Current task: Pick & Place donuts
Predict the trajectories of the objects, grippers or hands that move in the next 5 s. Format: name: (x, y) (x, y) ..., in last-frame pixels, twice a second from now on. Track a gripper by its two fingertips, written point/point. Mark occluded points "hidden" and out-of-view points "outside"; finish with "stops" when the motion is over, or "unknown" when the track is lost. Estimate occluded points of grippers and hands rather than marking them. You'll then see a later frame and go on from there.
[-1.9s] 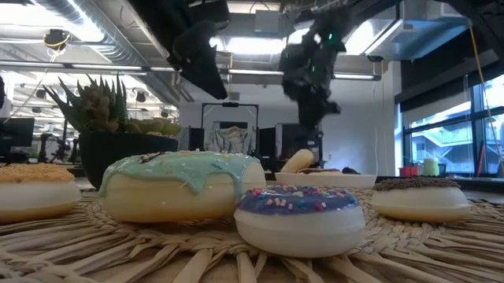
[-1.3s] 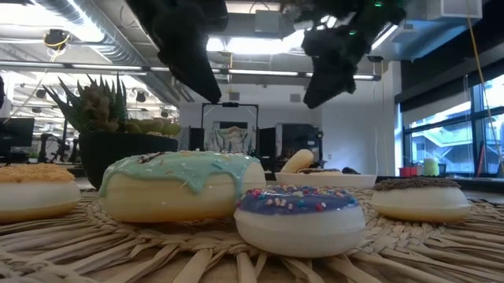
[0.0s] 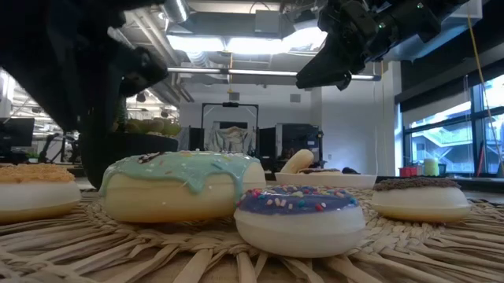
orange crumb-topped donut: (33, 193) (31, 194) (29, 195) (22, 195) (8, 197) (8, 197) (8, 197) (8, 197) (46, 161) (111, 101) (195, 52)
robot's left gripper: (103, 139)/(79, 135) (81, 182)/(52, 183) (89, 182)/(60, 183) (88, 183)/(24, 183) (101, 160)/(31, 154) (89, 154)/(2, 145) (80, 181)/outside (65, 184)/outside (44, 188)/outside (29, 175)/(27, 175) (218, 46)/(218, 45)
robot's right gripper: (298, 79)/(298, 86) (298, 79)/(298, 86) (298, 80)/(298, 86) (298, 80)/(298, 86) (300, 83)/(300, 89) (302, 89)/(302, 94) stops

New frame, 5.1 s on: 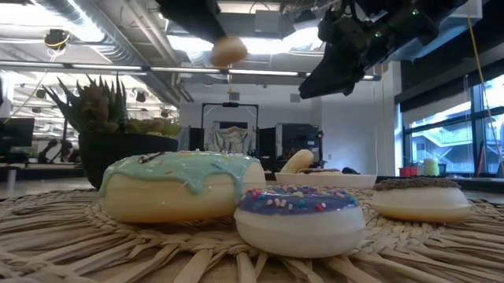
orange crumb-topped donut: (228, 52) (228, 101) hidden hidden hidden hidden hidden hidden hidden hidden (213, 171)
large mint-frosted donut: (183, 187) (183, 187) (183, 187) (183, 187) (183, 187) (183, 187) (183, 187) (183, 187) (183, 188) (175, 186) (238, 109)
robot's left gripper: (229, 50)/(229, 50) (220, 133)/(220, 133) (218, 168)/(218, 168) (218, 168)/(219, 169) (215, 166)/(217, 169) (223, 142)/(227, 145) (250, 103)/(235, 93) (244, 86)/(209, 67) (232, 182)/(202, 181) (222, 187)/(193, 185) (242, 102)/(241, 102)
robot's right gripper: (300, 91)/(302, 96) (303, 101)/(304, 105) (304, 105)/(306, 108) (305, 107)/(307, 110) (307, 109)/(309, 111) (308, 110)/(310, 113) (310, 113)/(312, 115) (310, 113)/(312, 116) (310, 113)/(313, 116) (311, 113)/(313, 116) (307, 108)/(309, 112)

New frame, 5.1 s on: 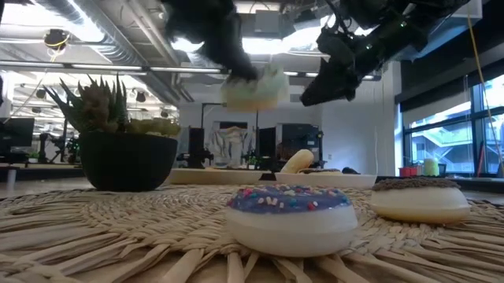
large mint-frosted donut: (254, 90) (250, 60) (256, 44) (258, 42) (258, 42) (259, 42) (261, 42) (262, 42) (277, 57) (303, 82) (342, 118)
robot's left gripper: (254, 79)/(254, 79) (240, 40)/(241, 40) (252, 33)/(252, 34) (250, 32)/(251, 33) (251, 32)/(252, 33) (252, 31)/(253, 32) (254, 32)/(255, 32) (256, 32)/(257, 33) (253, 28)/(260, 33) (238, 43)/(247, 50) (249, 49)/(257, 52)
robot's right gripper: (303, 102)/(305, 106) (282, 58)/(285, 61) (270, 59)/(273, 63) (268, 49)/(271, 55) (267, 46)/(270, 53) (265, 38)/(272, 54) (267, 40)/(275, 53) (269, 43)/(274, 51) (271, 47)/(272, 49) (295, 67)/(296, 68) (353, 114)/(354, 116)

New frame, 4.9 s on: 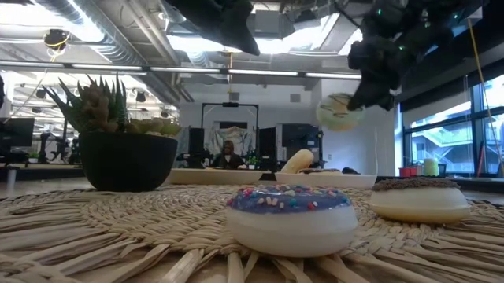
large mint-frosted donut: (341, 112) (348, 143) (349, 156) (348, 158) (346, 161) (345, 164) (344, 167) stops
robot's left gripper: (248, 49)/(257, 52) (250, 49)/(258, 52) (250, 49)/(259, 52) (250, 49)/(259, 51) (254, 49)/(262, 50) (254, 50)/(261, 51) (274, 41)/(274, 33) (294, 58)/(284, 42) (320, 123)/(310, 107) (309, 199)/(295, 199) (307, 206)/(292, 209)
robot's right gripper: (348, 109)/(349, 110) (358, 142)/(358, 144) (357, 152)/(357, 153) (355, 154)/(357, 158) (356, 158)/(361, 162) (346, 145)/(350, 150) (335, 114)/(331, 120) (334, 113)/(333, 118) (335, 115)/(333, 119) (338, 124)/(339, 126) (338, 124)/(338, 126)

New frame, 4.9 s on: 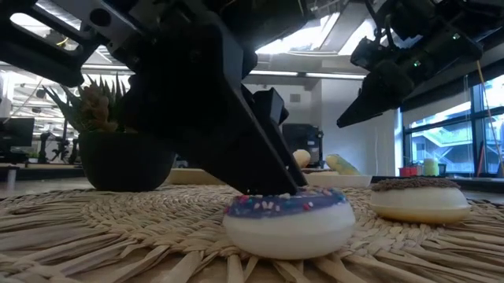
blue-frosted donut with sprinkles: (289, 222) (285, 213) (264, 169) (227, 128) (203, 158) (198, 167) (198, 167) hidden hidden hidden hidden
robot's left gripper: (308, 206)/(293, 208) (304, 194)/(298, 194) (289, 85)/(289, 85) (227, 121)/(227, 121) (200, 156)/(200, 156) (201, 160)/(201, 160) (199, 162)/(199, 162) (201, 162)/(201, 162) (196, 171)/(197, 171) stops

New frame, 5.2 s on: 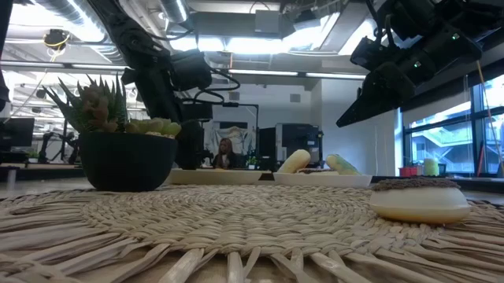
chocolate crumb-topped donut: (420, 200) (420, 200) (420, 200) (420, 200) (420, 200) (419, 200) (418, 200) (418, 200) (409, 179) (349, 142) (230, 129)
robot's left gripper: (193, 172)/(195, 173) (192, 171)/(196, 173) (195, 160)/(199, 161) (244, 109)/(243, 100) (311, 70)/(311, 55) (400, 133)/(413, 124) (393, 168)/(407, 167) (395, 185)/(409, 185) (400, 185)/(407, 184) (313, 103)/(313, 103) (230, 120)/(230, 120)

